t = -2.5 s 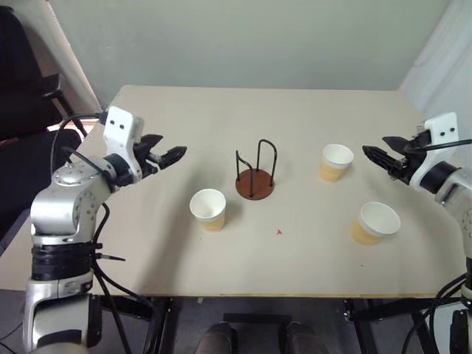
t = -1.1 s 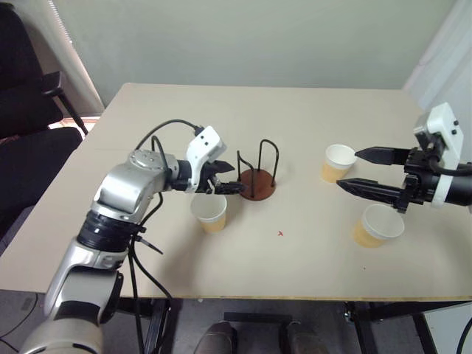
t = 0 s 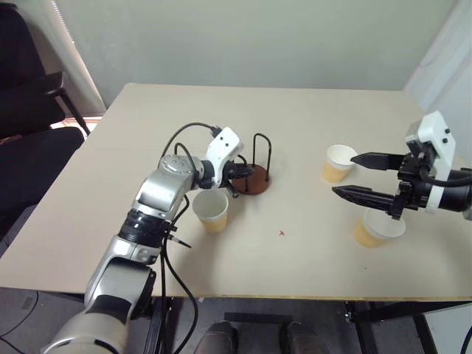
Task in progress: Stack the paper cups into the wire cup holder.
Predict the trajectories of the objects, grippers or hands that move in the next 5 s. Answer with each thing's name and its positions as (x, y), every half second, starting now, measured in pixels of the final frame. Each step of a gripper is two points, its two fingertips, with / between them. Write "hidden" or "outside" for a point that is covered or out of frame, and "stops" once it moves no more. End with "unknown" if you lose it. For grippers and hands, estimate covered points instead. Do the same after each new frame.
wire cup holder with wooden base: (251, 168) (281, 197) (295, 221) (296, 221) (296, 221) (296, 221) (296, 221) (296, 221) (294, 220) stops
paper cup with tan sleeve: (339, 163) (339, 163) (339, 163) (339, 163) (339, 163) (339, 163) (340, 161) (348, 138) (328, 164) (308, 190) (300, 206)
left gripper: (253, 170)/(254, 172) (276, 197)/(278, 200) (285, 218)/(285, 228) (280, 205)/(277, 227) (271, 180)/(270, 201) (242, 161)/(245, 180) (240, 164)/(243, 184) (246, 168)/(248, 190) (247, 173)/(248, 194) (249, 178)/(249, 199) (217, 194)/(214, 217)
right gripper: (350, 159)/(332, 189) (366, 163)/(348, 196) (377, 170)/(360, 209) (356, 163)/(344, 202) (340, 142)/(334, 178) (336, 153)/(333, 181) (341, 171)/(339, 178) (355, 141)/(353, 147) (337, 167)/(338, 173) (319, 194)/(322, 198) (313, 163)/(319, 184)

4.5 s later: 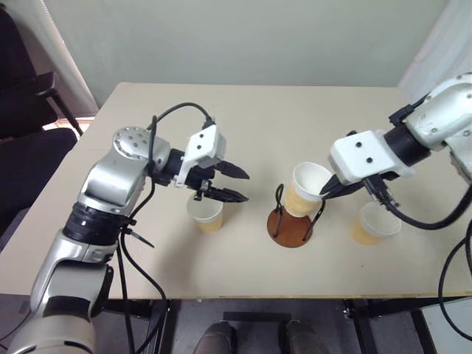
paper cup with tan sleeve: (308, 190) (300, 206) (295, 216) (295, 216) (295, 216) (295, 216) (298, 217) stops
paper cup with tan sleeve: (206, 210) (205, 210) (204, 210) (203, 209) (205, 207) (233, 172) (285, 150) (296, 183) (302, 194) stops
left gripper: (249, 178)/(249, 199) (217, 194)/(214, 217) (199, 211)/(194, 233) (200, 214)/(196, 226) (202, 215)/(200, 220) (229, 182)/(230, 187) (276, 160)/(277, 167) (287, 188)/(285, 195) (293, 197)/(291, 206) stops
right gripper: (319, 194)/(322, 198) (313, 163)/(319, 184) (310, 150)/(319, 180) (313, 154)/(322, 184) (317, 157)/(327, 187) (319, 165)/(328, 195) (334, 178)/(343, 212) (336, 176)/(341, 210) (338, 180)/(344, 214) (341, 185)/(348, 219) (355, 188)/(361, 221)

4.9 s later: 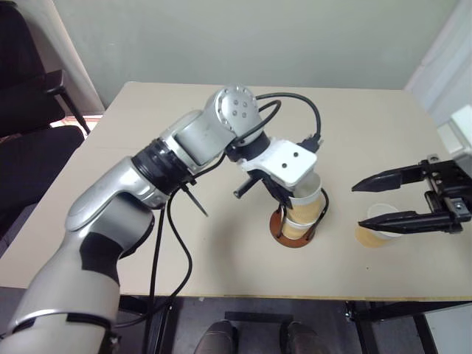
paper cup with tan sleeve: (303, 196) (303, 196) (303, 196) (301, 198) (305, 209) (303, 210) (302, 212) (301, 212) stops
paper cup with tan sleeve: (378, 224) (378, 224) (378, 224) (378, 224) (378, 224) (378, 224) (378, 224) (381, 210) (385, 186) (341, 151) (313, 188)
left gripper: (294, 199)/(292, 209) (294, 199)/(292, 209) (294, 199)/(292, 209) (294, 202)/(288, 215) (305, 199)/(277, 226) (281, 184)/(263, 208) (256, 168)/(248, 190) (246, 168)/(241, 189) (242, 172)/(237, 194) stops
right gripper: (351, 190)/(358, 223) (372, 181)/(375, 212) (377, 164)/(378, 198) (372, 163)/(375, 195) (372, 167)/(375, 198) (377, 185)/(375, 220) (382, 204)/(375, 241) (386, 204)/(379, 230) (389, 190)/(385, 200) (351, 157)/(345, 169) (321, 194)/(321, 204)

